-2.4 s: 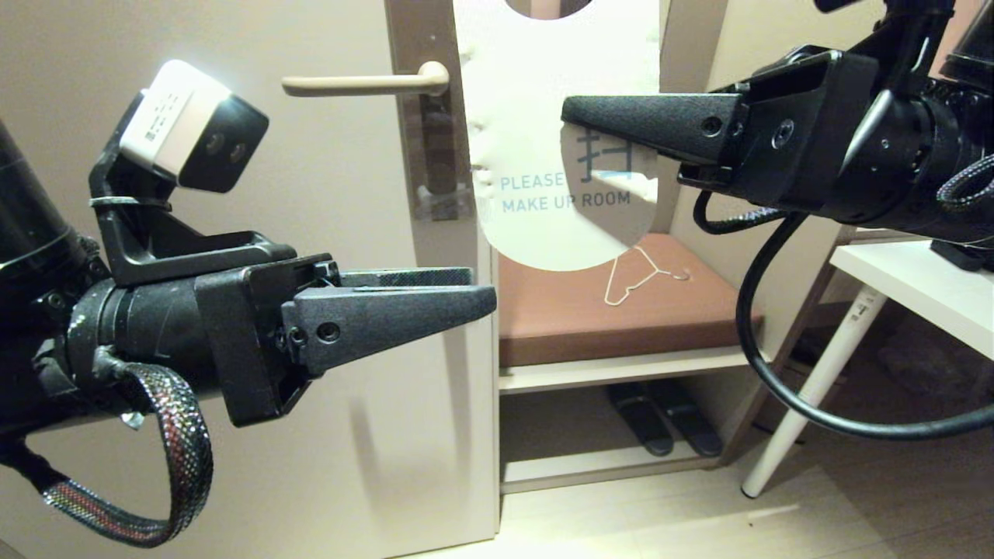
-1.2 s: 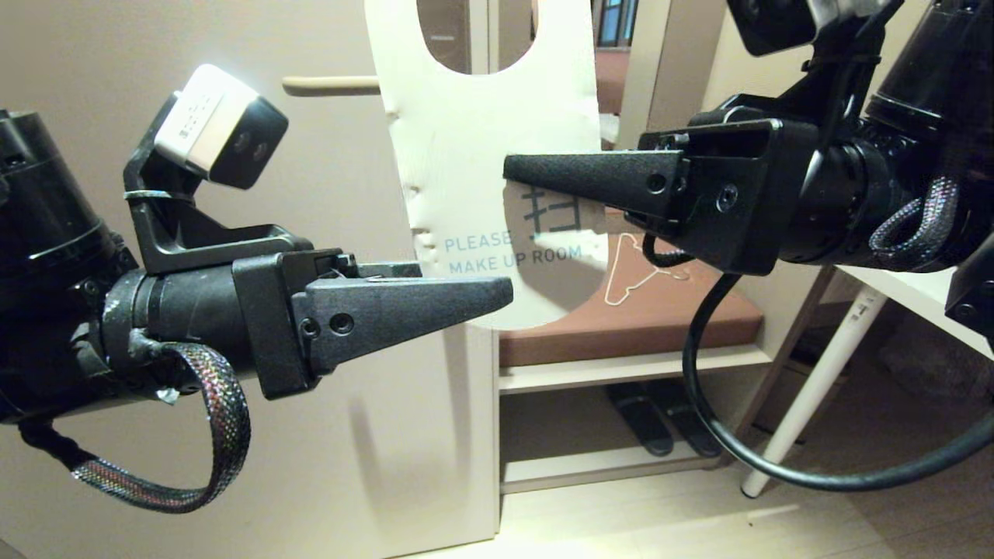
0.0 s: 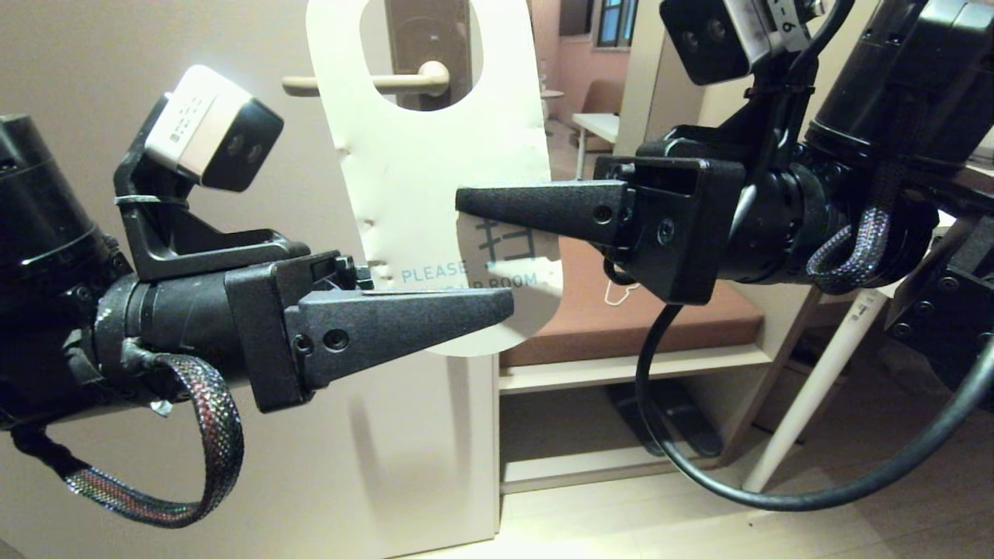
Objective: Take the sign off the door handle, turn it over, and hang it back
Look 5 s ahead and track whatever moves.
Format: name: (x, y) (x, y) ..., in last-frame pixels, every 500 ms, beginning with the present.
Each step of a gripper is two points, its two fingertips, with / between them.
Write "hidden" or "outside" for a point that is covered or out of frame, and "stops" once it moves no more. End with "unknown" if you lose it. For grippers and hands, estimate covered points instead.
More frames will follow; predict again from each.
white and blue door hanger sign: (435, 161) (426, 163) (417, 165) (409, 166) (403, 167) (373, 176) (305, 177) (251, 189) (224, 195) (202, 231) (184, 271)
robot's left gripper: (468, 275)/(511, 304) (468, 282)/(513, 318) (476, 292)/(488, 302) (481, 294)/(482, 295) (476, 290)/(477, 291) (457, 312)/(458, 314) (401, 302)/(401, 303) (364, 315)/(364, 317) (344, 310)/(344, 311) (323, 386)/(324, 389) (308, 401)/(308, 404)
robot's right gripper: (448, 190)/(449, 189) (433, 189)/(434, 189) (424, 197)/(424, 196) (419, 201)/(419, 201) (404, 208)/(417, 194) (396, 196)/(428, 175) (437, 161)/(470, 152) (573, 55)/(580, 80) (693, 103)/(694, 103) (801, 268)/(802, 267) (910, 426)/(912, 426)

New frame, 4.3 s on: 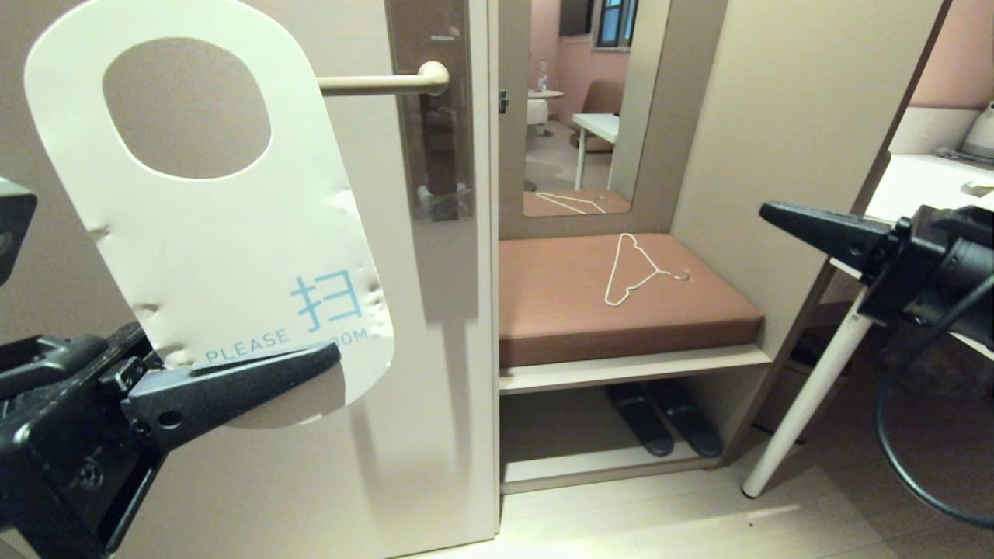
white and blue door hanger sign: (210, 213) (186, 268) (183, 270) (181, 268) (179, 266) (180, 266) (155, 209) (155, 187) (184, 175) (218, 142) (251, 137)
robot's left gripper: (333, 346)/(333, 349) (312, 404)/(312, 407) (307, 399)/(307, 402) (309, 400)/(310, 403) (307, 398)/(308, 401) (311, 399)/(311, 402) (280, 329)/(281, 331) (244, 283)/(246, 284) (249, 270)/(252, 270) (257, 208)/(259, 208) (281, 207)/(283, 208)
robot's right gripper: (762, 202)/(763, 202) (880, 382)/(882, 382) (952, 501)/(953, 501) outside outside outside outside stops

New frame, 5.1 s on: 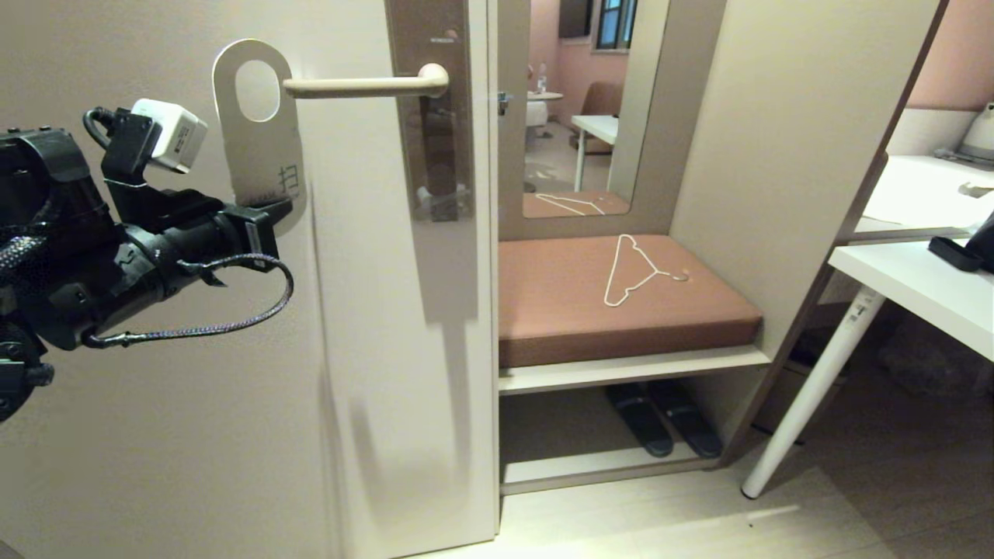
white and blue door hanger sign: (259, 138) (296, 141) (332, 148) (357, 141) (385, 140) (367, 152) stops
robot's left gripper: (285, 206)/(288, 206) (317, 208)/(320, 209) (345, 218)/(348, 219) (360, 210)/(362, 211) (387, 208)/(390, 209) (396, 211)/(403, 214) (379, 199)/(434, 221) (356, 200)/(432, 228) (309, 211)/(398, 242) (274, 196)/(369, 226) (268, 209)/(345, 234)

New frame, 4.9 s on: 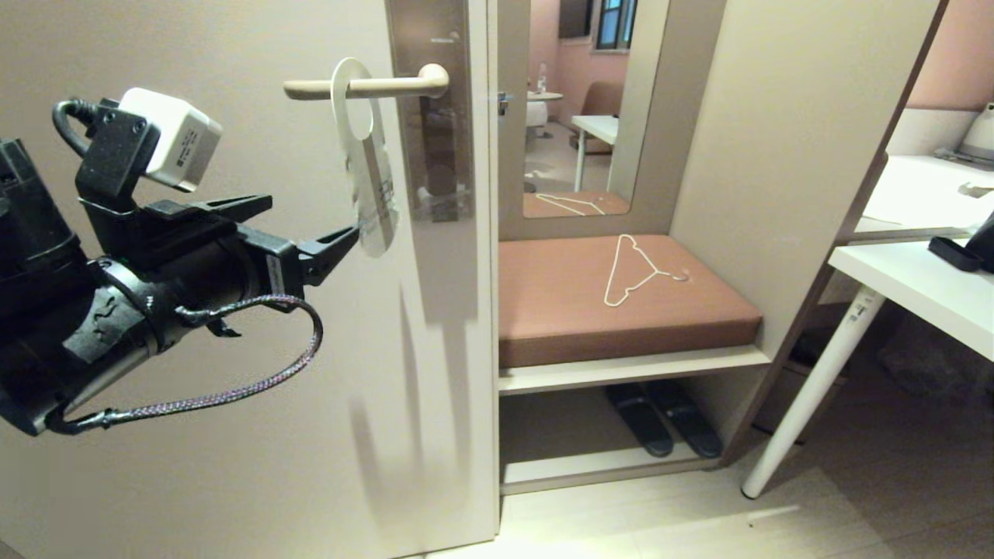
white and blue door hanger sign: (365, 157) (365, 157) (365, 157) (365, 157) (384, 155) (408, 153) (432, 151) (437, 149) stops
robot's left gripper: (266, 203)/(354, 231) (291, 229)/(294, 230) (319, 197)/(321, 198) (363, 193)/(364, 193) (395, 182)/(396, 182) (419, 166)/(421, 167) (460, 154)/(462, 155) (461, 160)/(463, 160) (449, 188)/(451, 189) (370, 220)/(372, 221) (243, 264)/(245, 264)

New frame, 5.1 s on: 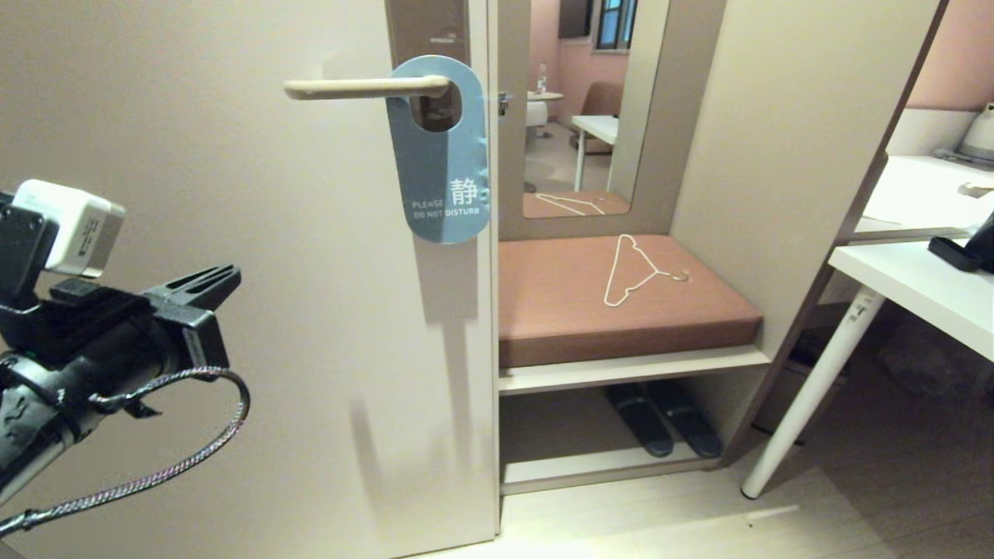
robot's left gripper: (232, 275)/(234, 276) (175, 312)/(177, 312) (146, 374)/(149, 374) (107, 445)/(109, 445) (72, 511)/(74, 511) outside outside outside outside stops

